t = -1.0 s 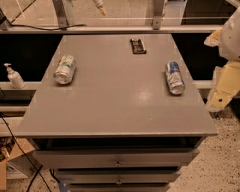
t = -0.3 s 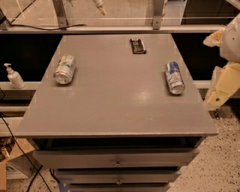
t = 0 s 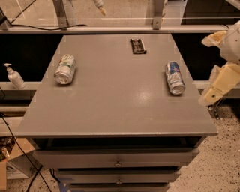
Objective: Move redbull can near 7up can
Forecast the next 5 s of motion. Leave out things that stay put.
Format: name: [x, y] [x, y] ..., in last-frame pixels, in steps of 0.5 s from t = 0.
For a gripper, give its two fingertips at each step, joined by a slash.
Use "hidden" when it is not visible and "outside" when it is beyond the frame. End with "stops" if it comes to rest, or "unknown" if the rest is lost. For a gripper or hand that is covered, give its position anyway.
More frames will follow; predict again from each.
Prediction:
blue and silver Red Bull can: [175, 78] [175, 78] [175, 78] [175, 78] [175, 78] [171, 76] [160, 72] [144, 67] [127, 59] [114, 61] [103, 66]
robot gripper: [202, 102]/[203, 42] [198, 97]/[201, 42] [189, 95]/[196, 46] [178, 94]/[191, 53] [171, 96]/[190, 62] [166, 93]/[180, 69] [160, 87]/[170, 72] [149, 79]/[155, 65] [135, 69]/[139, 54] [122, 70]/[125, 55] [112, 74]/[114, 60]

